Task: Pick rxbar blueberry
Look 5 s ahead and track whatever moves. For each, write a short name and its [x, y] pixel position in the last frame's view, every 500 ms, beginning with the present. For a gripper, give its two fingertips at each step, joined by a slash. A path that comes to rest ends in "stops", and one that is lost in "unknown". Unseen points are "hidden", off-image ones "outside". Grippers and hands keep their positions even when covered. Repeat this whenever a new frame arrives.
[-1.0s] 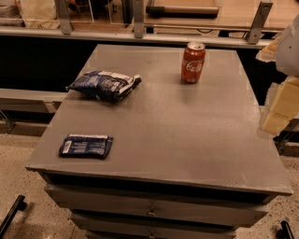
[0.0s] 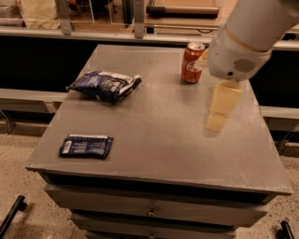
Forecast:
robot gripper: [211, 135]/[196, 66] [180, 137]/[161, 70] [168, 137]/[146, 71] [156, 137]/[137, 72] [130, 138]/[117, 77] [118, 141]/[110, 82] [107, 145]/[102, 87] [95, 149]/[94, 93] [83, 156]/[87, 102] [79, 161]/[85, 109] [76, 164]/[84, 114]

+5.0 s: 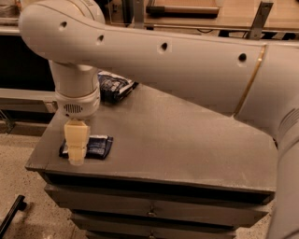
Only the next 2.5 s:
dark blue RXBAR blueberry bar: [86, 147] [87, 144] [88, 135] [88, 138] [94, 126] [100, 114]
robot gripper: [76, 164]/[84, 114] [80, 158]/[86, 120] [84, 147]/[88, 126] [84, 149]/[88, 127] [91, 137]/[94, 116] [98, 124]/[101, 104]

